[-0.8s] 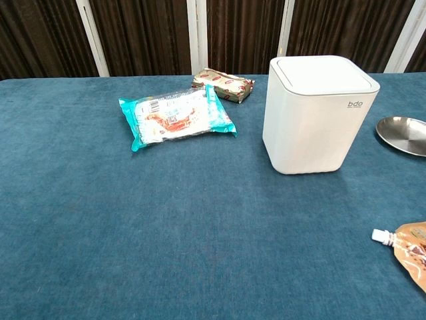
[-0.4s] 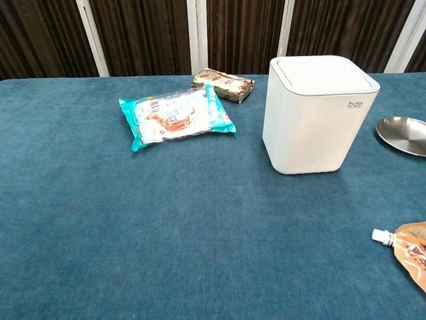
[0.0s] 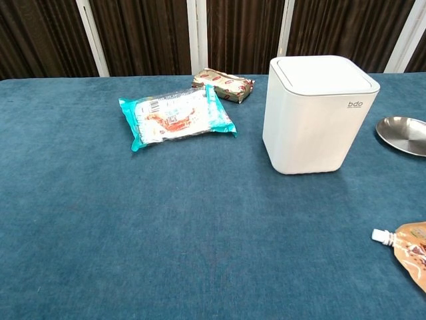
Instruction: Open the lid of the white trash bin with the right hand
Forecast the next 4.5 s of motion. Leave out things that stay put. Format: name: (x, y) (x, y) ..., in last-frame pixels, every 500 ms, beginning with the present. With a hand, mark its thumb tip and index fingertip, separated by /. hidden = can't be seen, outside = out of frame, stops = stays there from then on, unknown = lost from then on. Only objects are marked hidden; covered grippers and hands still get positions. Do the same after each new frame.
white trash bin lid: (324, 75) (324, 75) (324, 75) (324, 75) (324, 75) (324, 75) (324, 75) (320, 54) (316, 40) (316, 40)
right robot hand: outside outside outside (425, 72)/(381, 51) (414, 88)/(347, 67) (405, 100)/(333, 80) (405, 105)/(334, 85) outside outside outside

